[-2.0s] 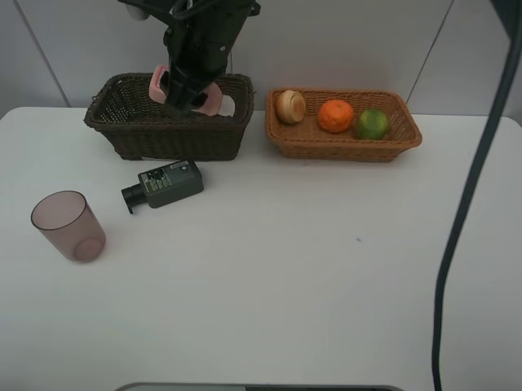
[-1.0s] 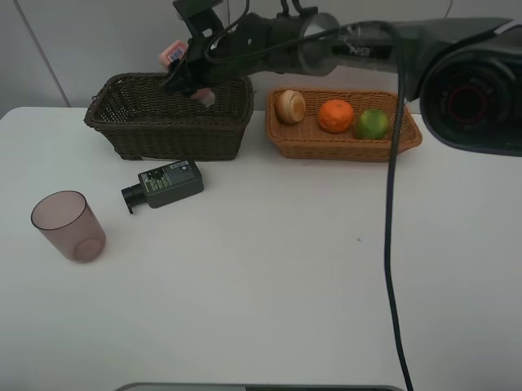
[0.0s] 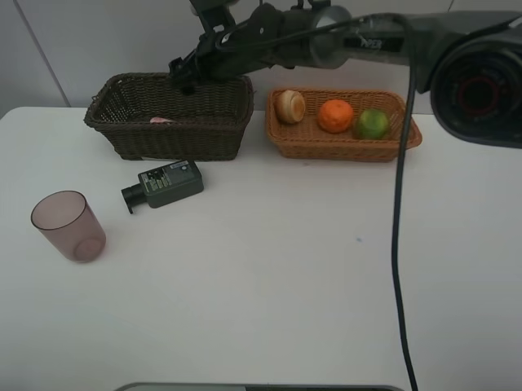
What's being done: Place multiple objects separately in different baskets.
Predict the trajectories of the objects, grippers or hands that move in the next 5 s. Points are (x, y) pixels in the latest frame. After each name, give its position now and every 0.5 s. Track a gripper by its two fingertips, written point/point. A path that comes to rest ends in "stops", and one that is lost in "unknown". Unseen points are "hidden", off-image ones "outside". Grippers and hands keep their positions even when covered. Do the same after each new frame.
right gripper: (184, 93)/(174, 65) (246, 102)/(261, 83) (308, 111)/(349, 101) (380, 115)/(429, 112) (467, 112)/(499, 114) outside outside outside outside outside outside

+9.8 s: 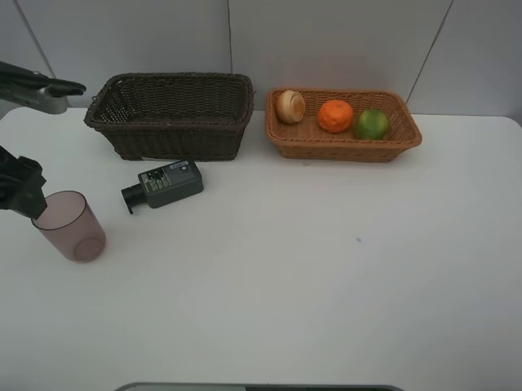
translucent pink cup: (69, 226) (69, 226) (70, 226) (73, 226) (73, 226) (71, 228) (67, 232) (66, 230) (58, 209) (73, 157) (126, 92)
left gripper: (38, 218)/(0, 209) (56, 209)/(4, 204) (74, 211)/(17, 205) (80, 211)/(22, 206) (79, 220)/(26, 220) (73, 228)/(38, 230) (67, 234)/(55, 237) (66, 232)/(55, 235) (58, 211)/(47, 214) (71, 157)/(61, 160) (124, 90)/(116, 92)

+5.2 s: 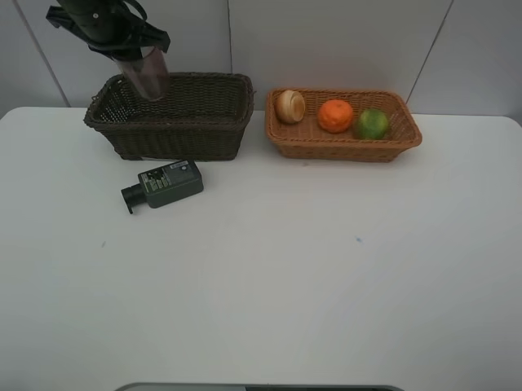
translucent pink cup: (144, 72) (197, 89) (206, 102) (207, 106) (216, 112) stops
left gripper: (141, 68)/(133, 70) (195, 88)/(185, 90) (204, 101)/(194, 103) (211, 100)/(190, 103) (206, 107)/(177, 100) (177, 150)/(161, 129) (158, 184)/(151, 154) (168, 190)/(156, 164) (166, 194)/(153, 169) (168, 195)/(153, 171) (172, 203)/(154, 176)

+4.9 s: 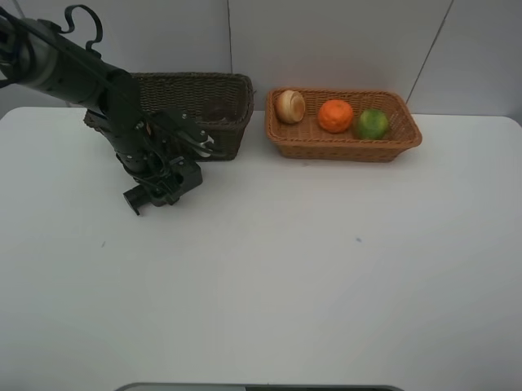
dark green pump bottle: (166, 183) (166, 183) (165, 183) (157, 179) (144, 162) (138, 128) (152, 93) (166, 66) (133, 73) (148, 88) (157, 103)
left gripper: (172, 204)/(154, 175) (171, 203)/(155, 178) (170, 202)/(154, 178) (162, 199)/(147, 173) (146, 182)/(135, 153) (135, 150)/(127, 117) (149, 116)/(141, 84) (164, 88)/(157, 59) (131, 93)/(126, 66) (146, 107)/(139, 82) (154, 116)/(147, 91)

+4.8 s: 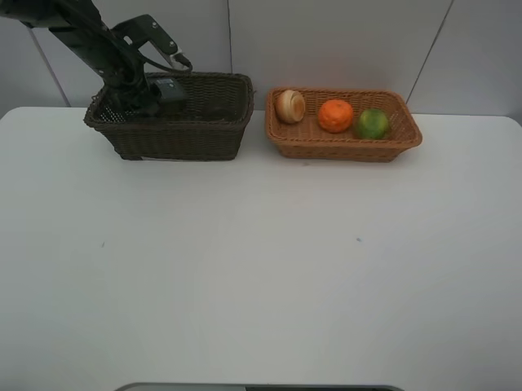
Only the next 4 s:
dark green pump bottle: (153, 95) (164, 113) stops
left gripper: (152, 114)/(144, 90) (156, 119)/(151, 92) (163, 90)/(154, 67) outside outside outside outside outside outside

